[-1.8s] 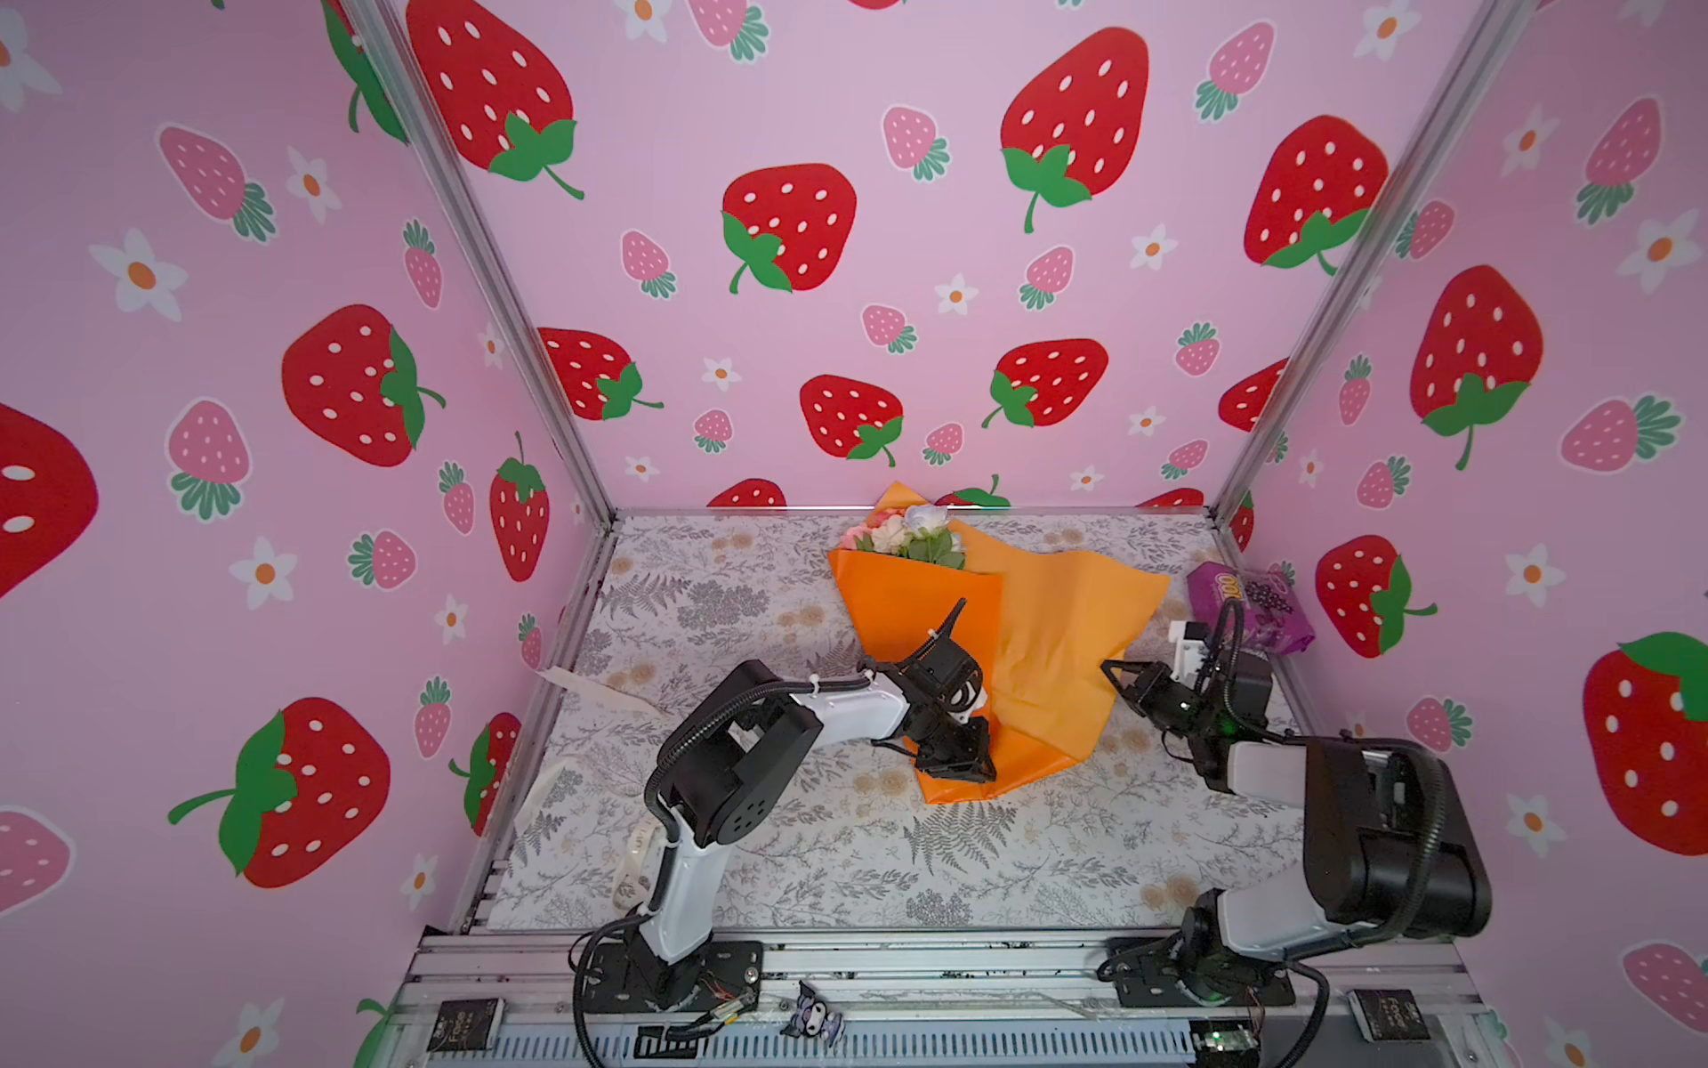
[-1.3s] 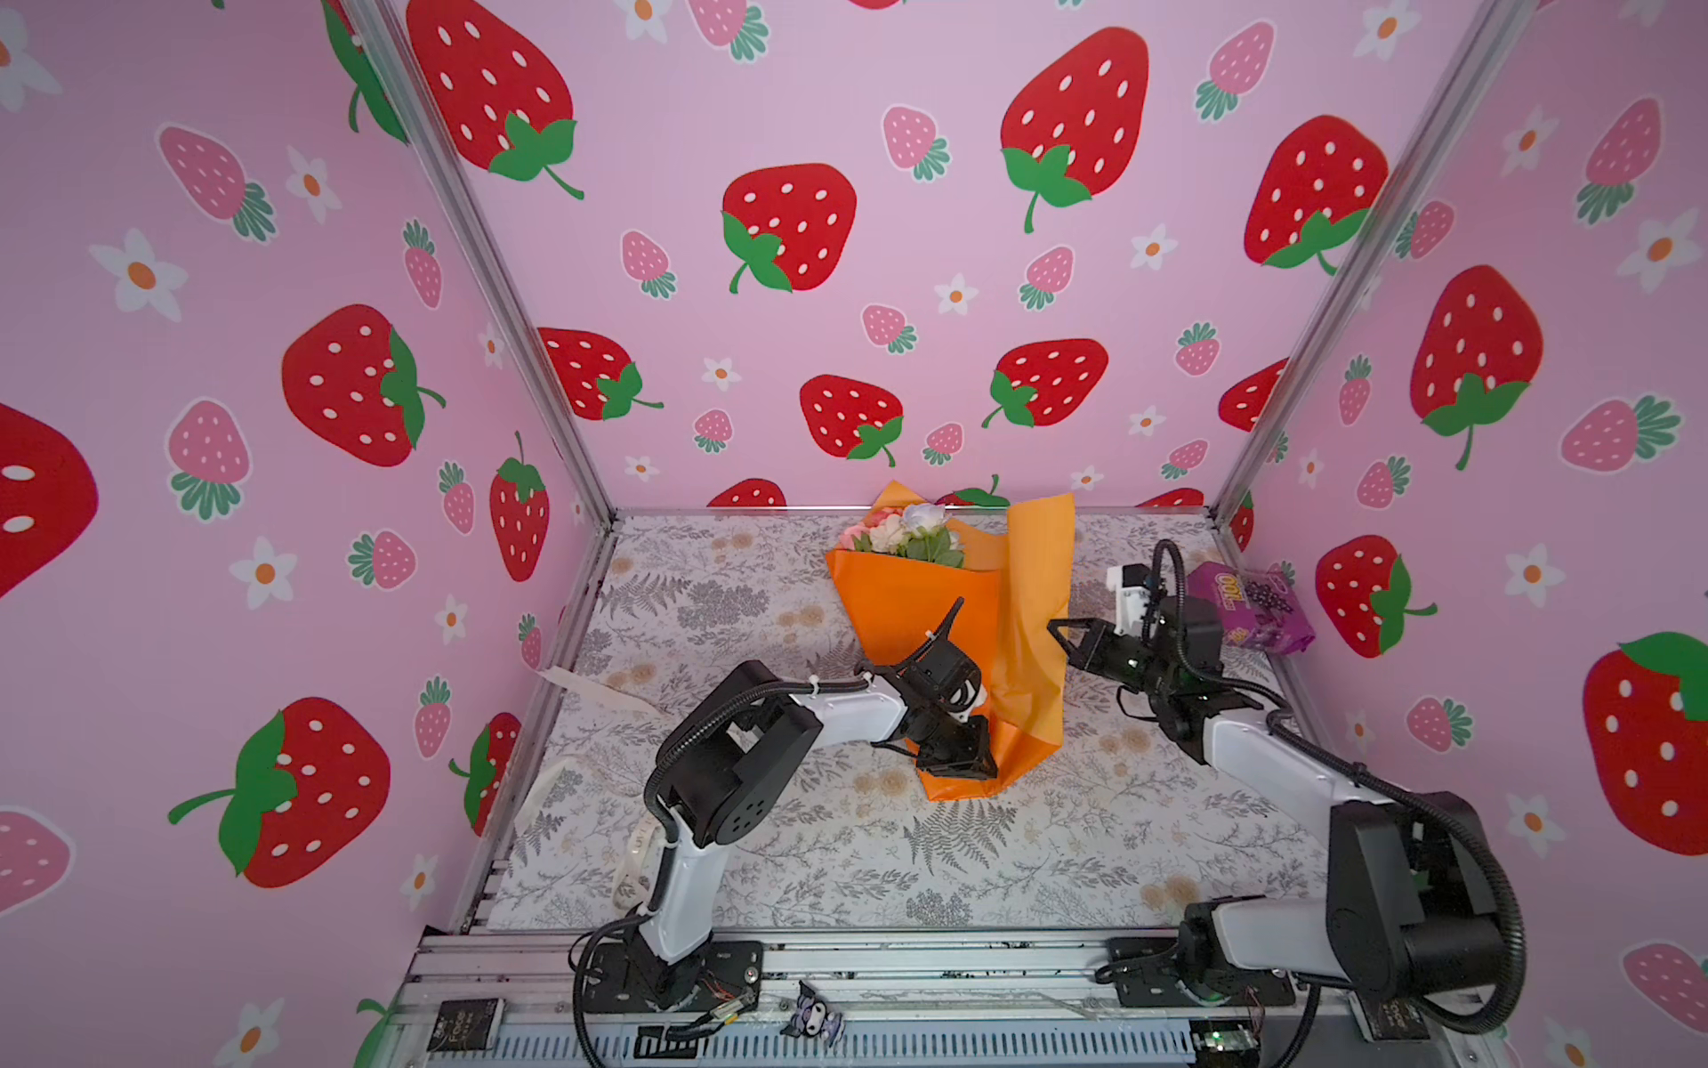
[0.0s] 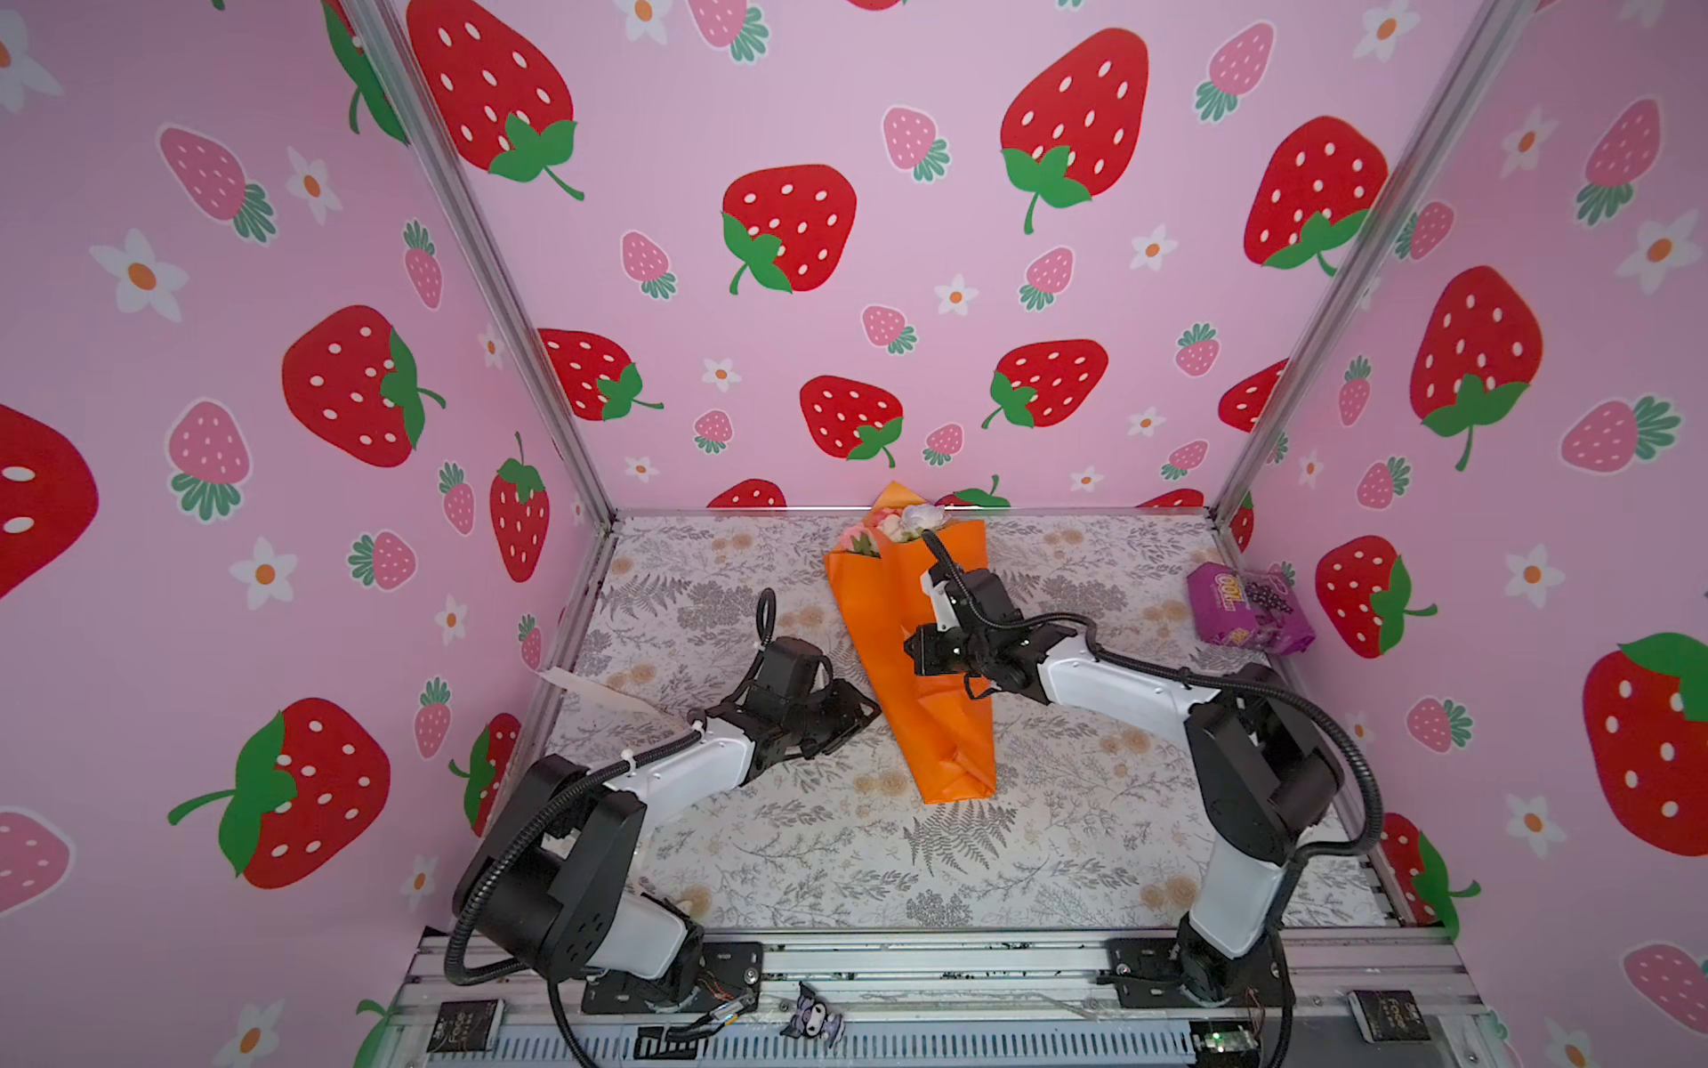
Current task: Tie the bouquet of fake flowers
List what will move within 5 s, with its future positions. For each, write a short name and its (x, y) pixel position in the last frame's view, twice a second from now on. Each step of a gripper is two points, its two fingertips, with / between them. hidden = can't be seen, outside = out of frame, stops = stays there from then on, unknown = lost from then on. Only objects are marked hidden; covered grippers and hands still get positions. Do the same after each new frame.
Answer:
left gripper: (873, 718)/(878, 705) (856, 697)/(872, 671) (853, 678)/(869, 653) (854, 651)/(863, 636) (854, 625)/(859, 614) (857, 627)/(862, 617) (859, 622)/(865, 614) (859, 617)/(865, 609) (853, 624)/(859, 615) (846, 631)/(853, 619) (835, 632)/(847, 615)
right gripper: (905, 643)/(913, 662) (877, 671)/(897, 692) (875, 672)/(897, 692) (903, 693)/(925, 712) (950, 732)/(971, 750) (953, 734)/(974, 753) (910, 772)/(929, 806) (942, 788)/(950, 825) (941, 771)/(955, 800) (939, 762)/(958, 783) (935, 781)/(956, 800)

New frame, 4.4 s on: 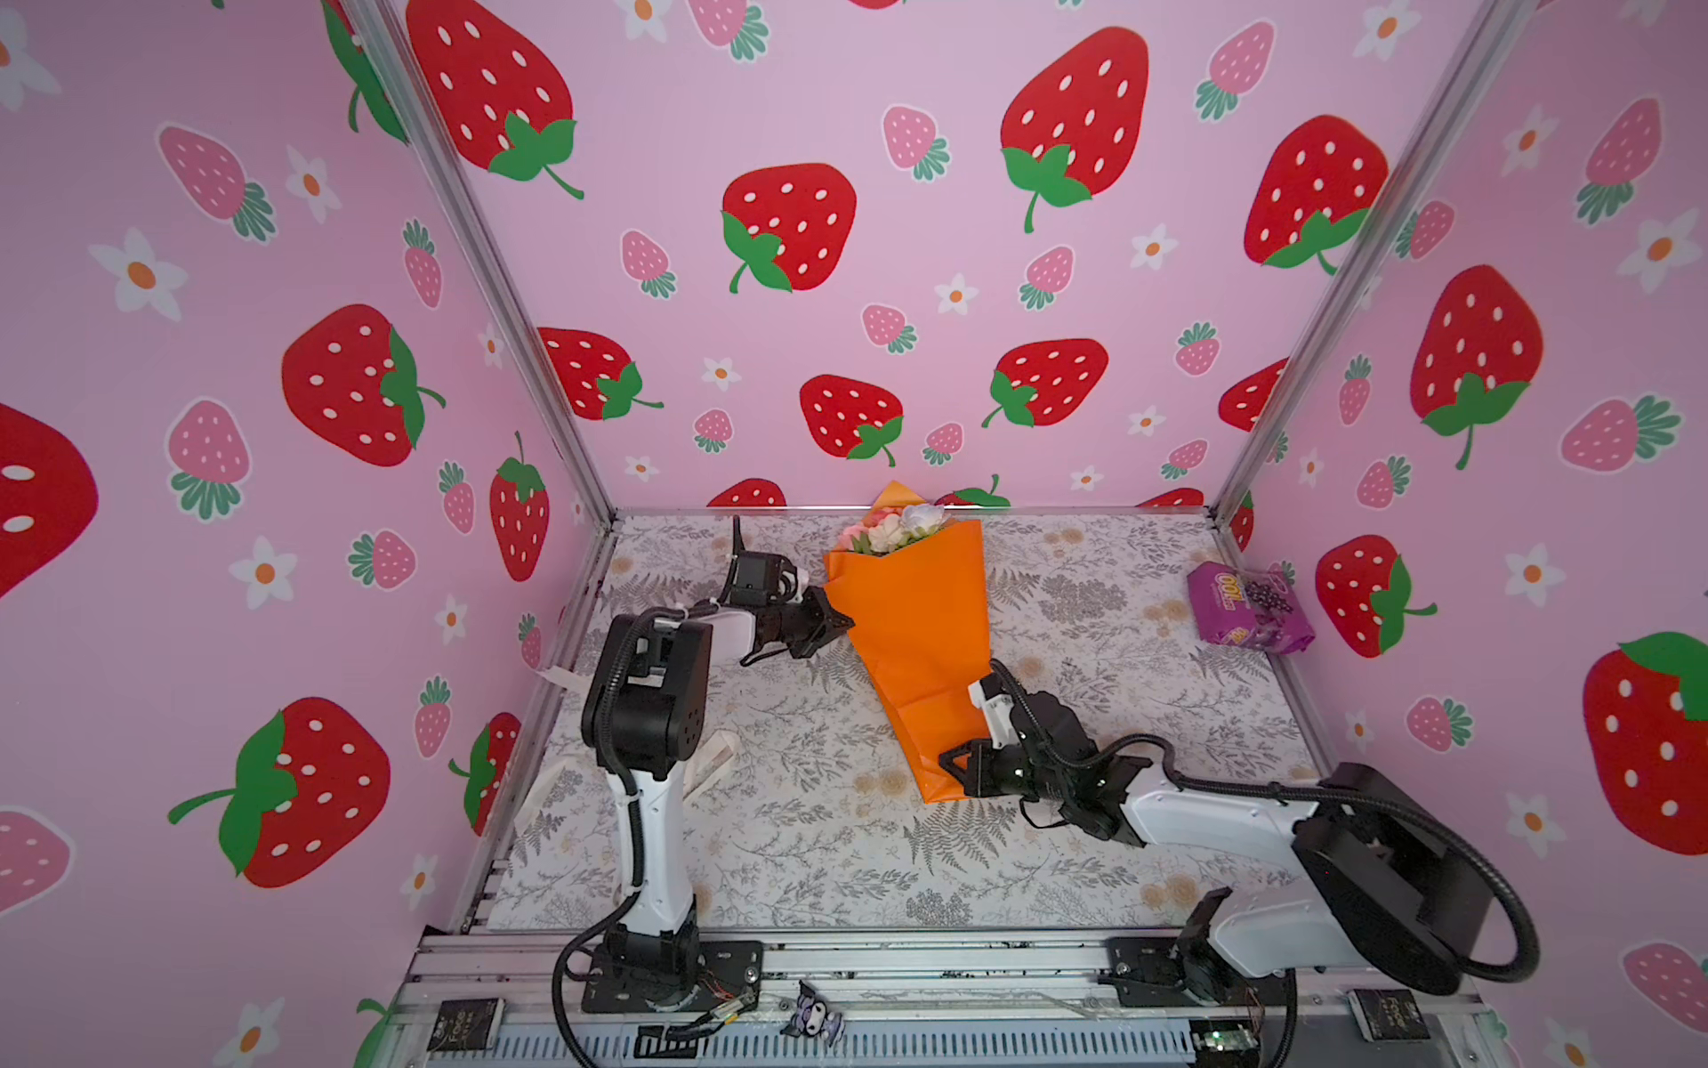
left gripper: (849, 630)/(854, 619) (837, 632)/(848, 616) (902, 628)/(912, 614) (944, 673)/(954, 662) (932, 714)/(942, 705) (930, 730)/(938, 722) (937, 745)/(945, 737) stops
right gripper: (939, 758)/(958, 780) (936, 777)/(956, 797) (934, 785)/(955, 804) (936, 782)/(957, 802) (943, 756)/(964, 777) (949, 754)/(971, 774) (953, 777)/(974, 796) (966, 729)/(987, 750) (966, 678)/(987, 694) (982, 638)/(1003, 657) (960, 600)/(981, 615)

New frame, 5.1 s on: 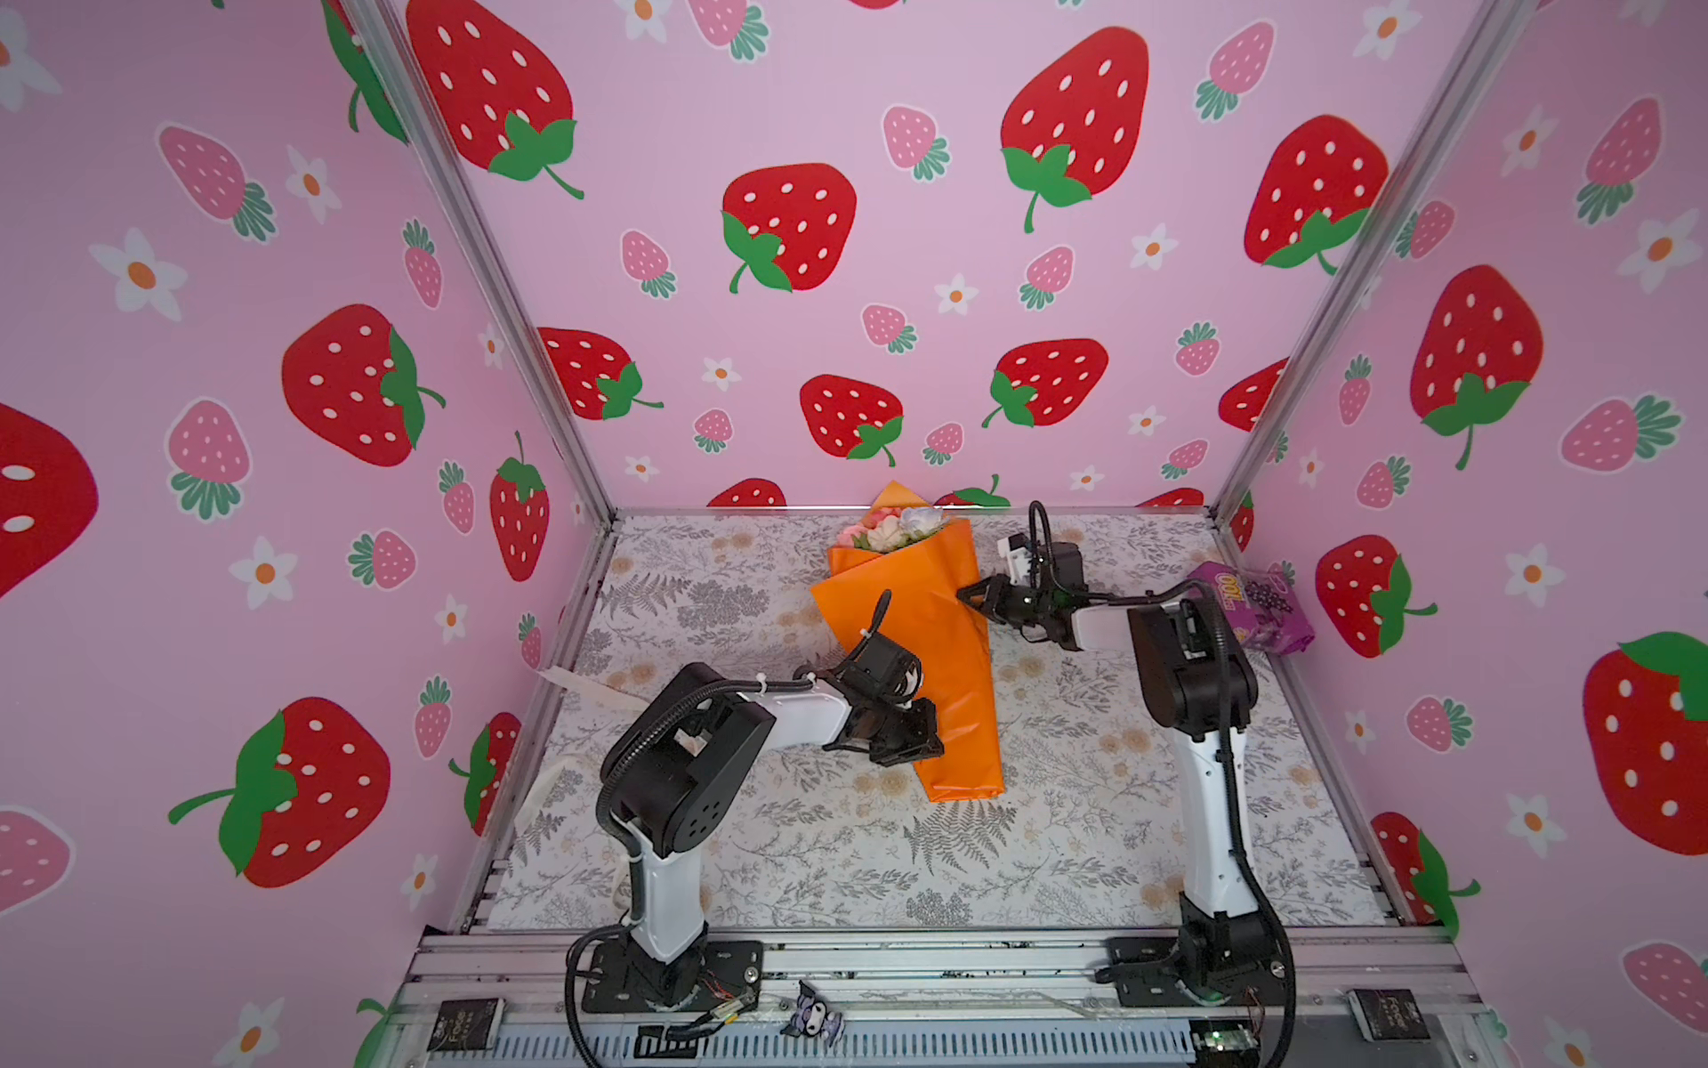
left gripper: (939, 756)/(947, 748) (935, 760)/(943, 752) (927, 738)/(937, 727) (899, 710)/(919, 689) (864, 693)/(895, 666) (863, 664)/(889, 643) (867, 640)/(889, 624) (866, 630)/(889, 614) (865, 619)/(889, 603) (841, 641)/(862, 617) (882, 647)/(894, 632)
right gripper: (955, 593)/(977, 606) (965, 545)/(985, 559) (987, 537)/(1007, 554) (985, 591)/(1006, 609) (965, 643)/(987, 659) (958, 634)/(982, 649) (950, 637)/(974, 650) (926, 666)/(950, 679) (902, 694)/(926, 708) (907, 700)/(931, 716) (914, 705)/(938, 721)

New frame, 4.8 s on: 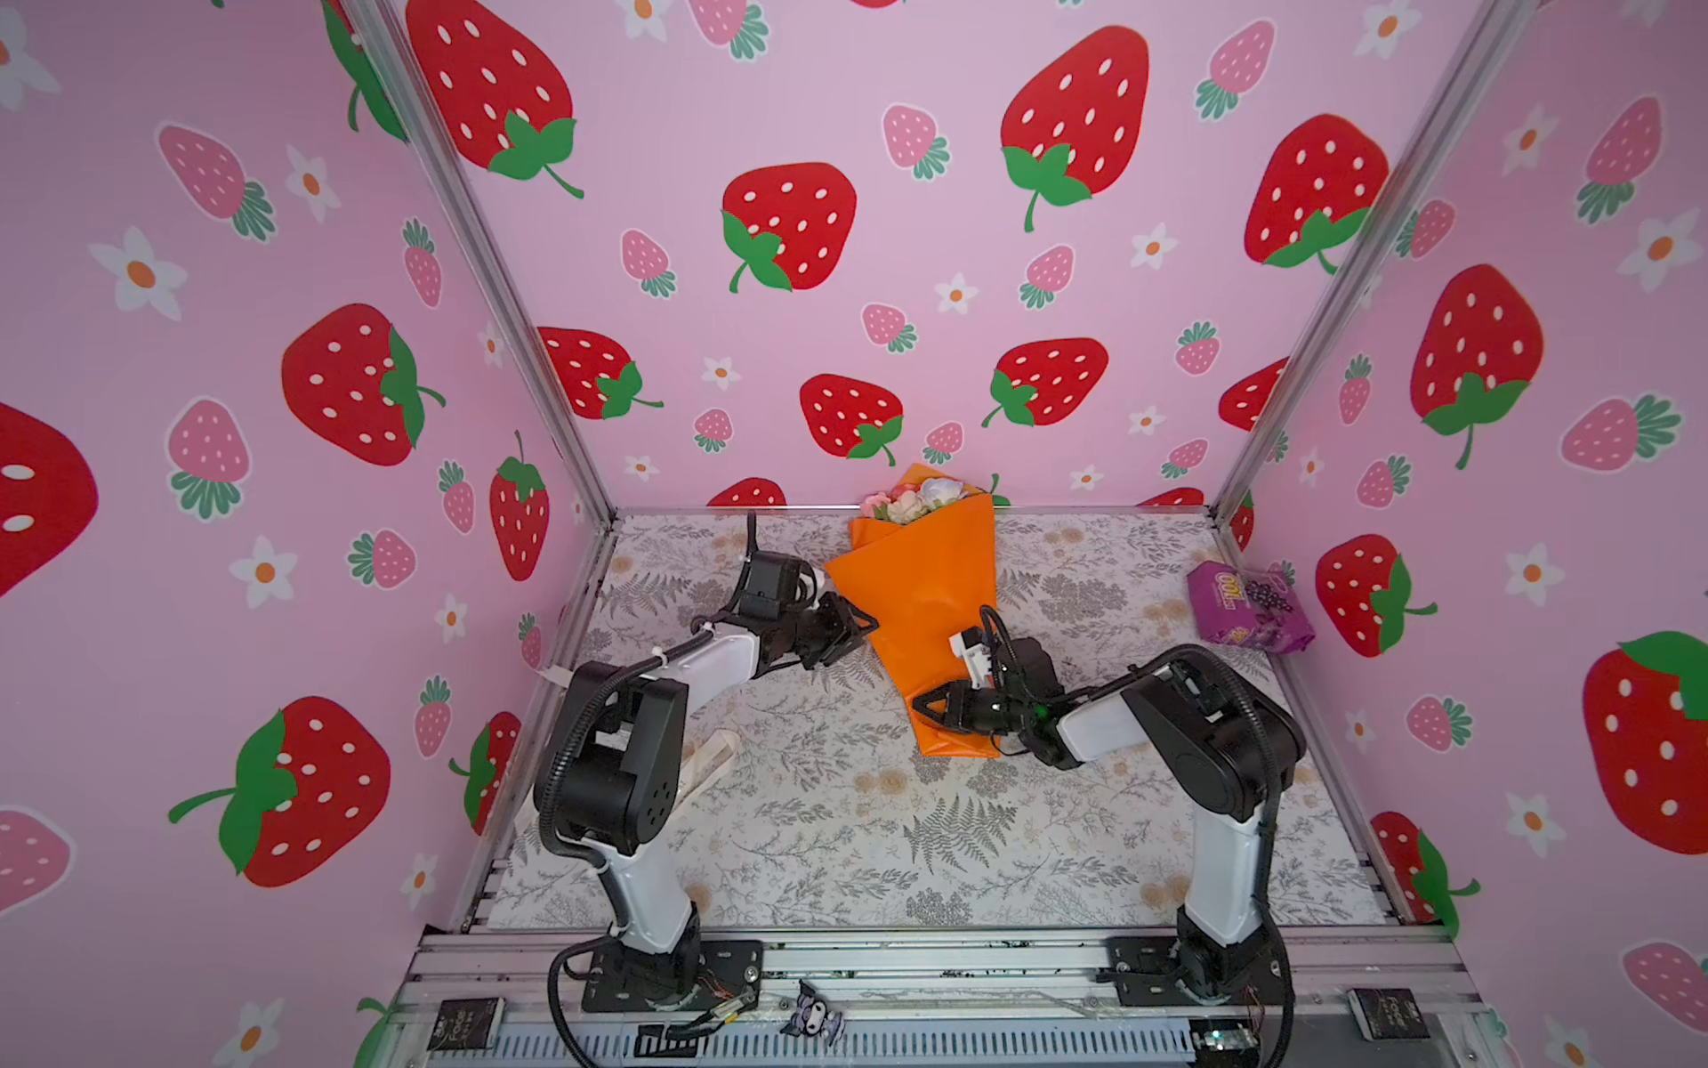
cream ribbon: (609, 758) (609, 758) (609, 758) (609, 758) (609, 758) (609, 758) (609, 758) (626, 766) (708, 782) (825, 797) (843, 806)
left gripper: (862, 641)/(878, 622) (905, 654)/(913, 643) (902, 659)/(910, 651) (884, 657)/(895, 646) (866, 654)/(879, 641) (738, 727)/(764, 705) (686, 755)/(723, 726) (694, 742)/(728, 713) (792, 674)/(803, 663) (965, 698)/(975, 682) (967, 687)/(976, 670)
right gripper: (910, 702)/(934, 718) (918, 708)/(942, 724) (926, 742)/(947, 758) (955, 716)/(976, 735) (983, 691)/(1004, 712) (979, 681)/(1000, 704) (975, 680)/(998, 704) (978, 678)/(1002, 703) (1008, 659)/(1033, 691) (1015, 662)/(1037, 694) (969, 713)/(962, 728)

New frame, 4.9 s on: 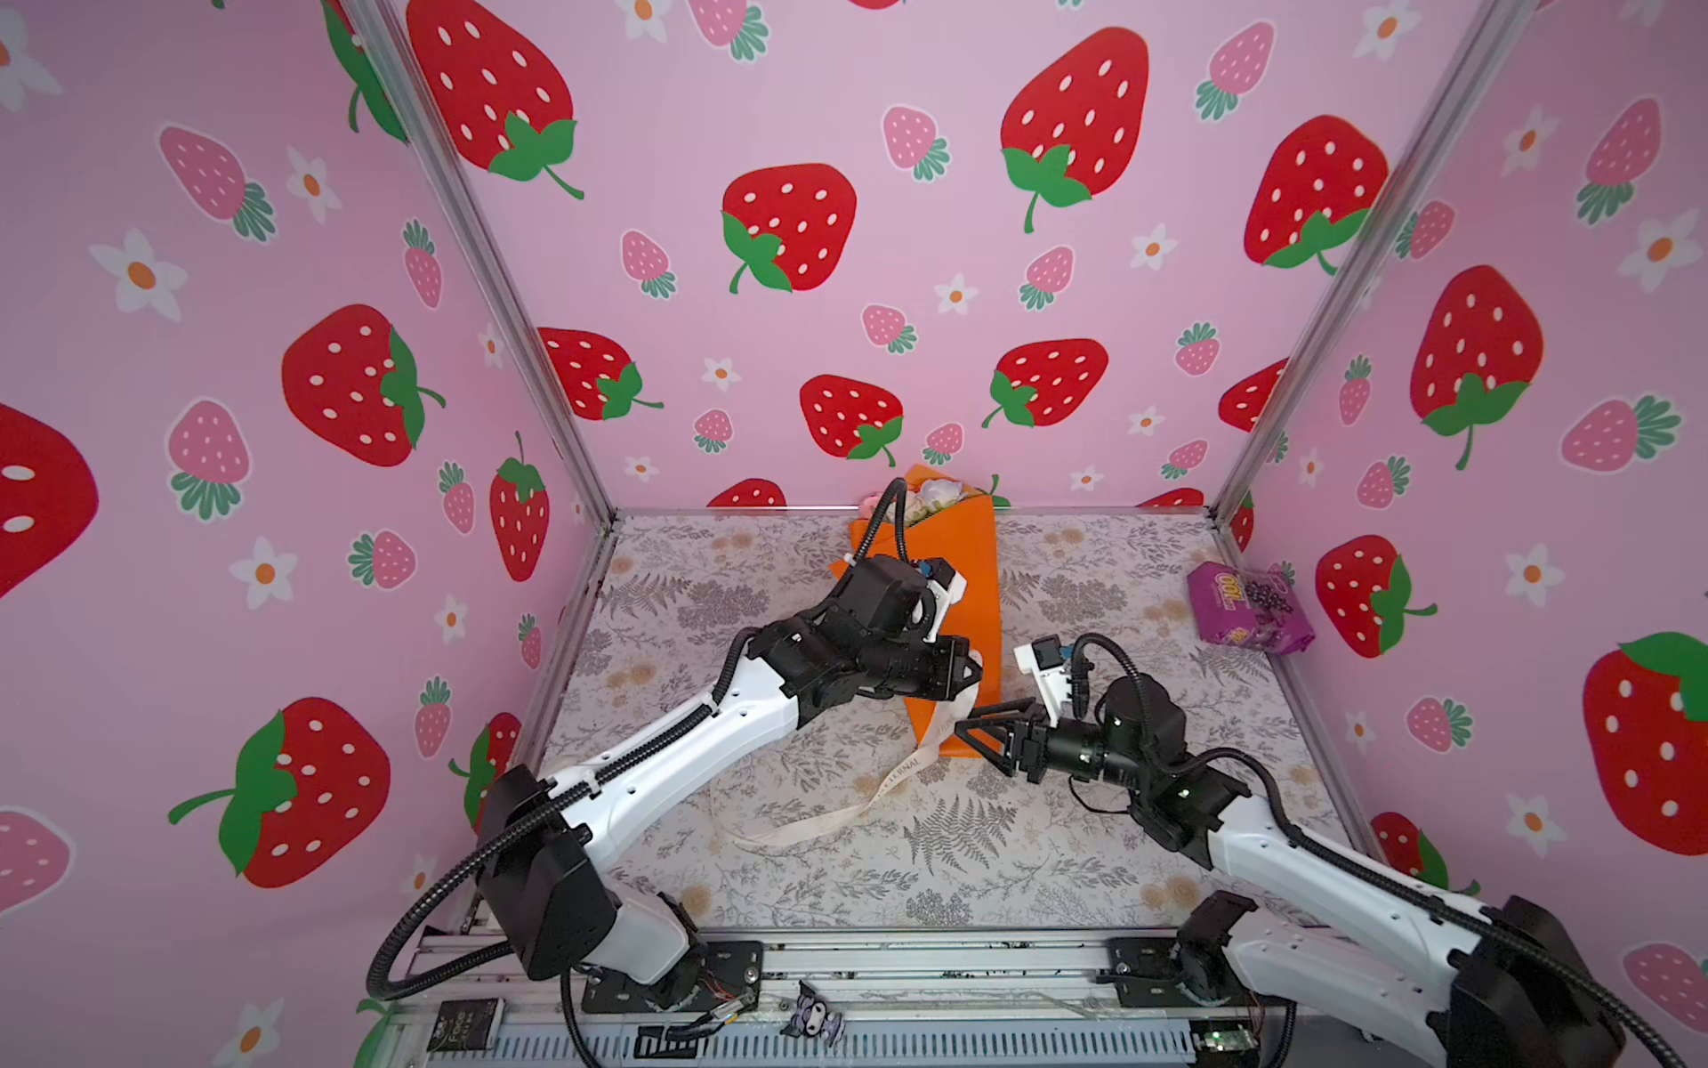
cream ribbon: (841, 806) (858, 803) (892, 794) (929, 779) (950, 772) (953, 773) (952, 774) (947, 773) (941, 770) stops
left gripper: (971, 686)/(979, 670) (942, 695)/(951, 672) (832, 718)/(850, 694) (721, 745)/(751, 719) (713, 758)/(750, 726) (703, 758)/(737, 726) (692, 749)/(722, 717) (673, 743)/(705, 708) (642, 744)/(673, 702) (611, 745)/(640, 697) (611, 737)/(638, 694)
right gripper: (966, 716)/(958, 732) (987, 693)/(989, 705) (1056, 673)/(1061, 685) (1166, 670)/(1170, 682) (1238, 678)/(1244, 692) (1210, 688)/(1210, 702) (1193, 694)/(1190, 708) (1200, 700)/(1197, 716) (1224, 716)/(1220, 730) (1249, 732)/(1244, 745) (1278, 713)/(1273, 726)

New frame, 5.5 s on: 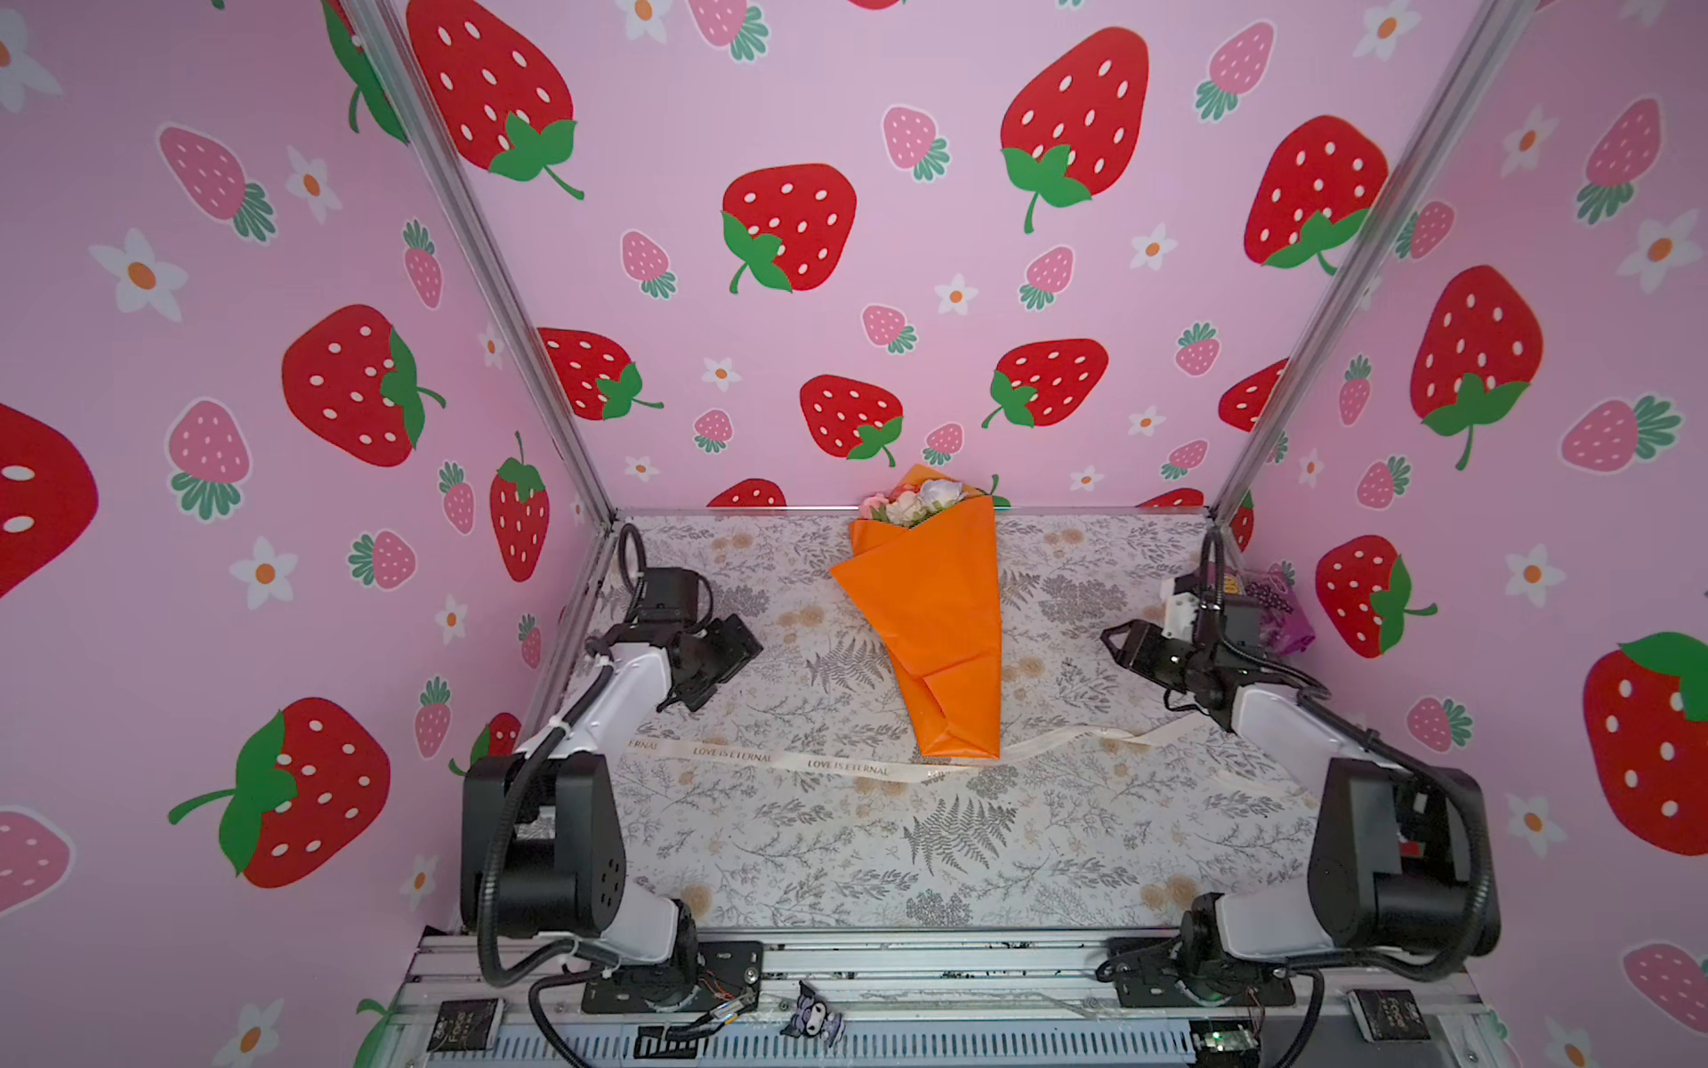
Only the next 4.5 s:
flower bouquet in orange wrapping paper: (929, 598) (931, 598) (933, 598) (934, 598) (936, 600) (937, 633) (941, 722) (938, 734) (937, 707) (937, 694)
cream ribbon: (934, 766) (934, 766) (934, 766) (934, 766) (934, 766) (934, 766) (934, 766) (934, 762) (934, 741) (934, 732)
left gripper: (729, 676)/(761, 646) (857, 635)/(891, 606) (864, 616)/(896, 594) (871, 597)/(901, 582) (871, 593)/(900, 579) (868, 621)/(897, 607) (870, 696)/(899, 680) (870, 715)/(897, 701) (870, 692)/(897, 679) (870, 681)/(897, 667)
right gripper: (1102, 633)/(1118, 659) (1001, 593)/(1022, 617) (980, 578)/(1005, 599) (960, 564)/(988, 580) (958, 559)/(989, 579) (962, 584)/(997, 607) (970, 665)/(1005, 689) (969, 688)/(1002, 712) (965, 666)/(999, 688) (963, 654)/(998, 676)

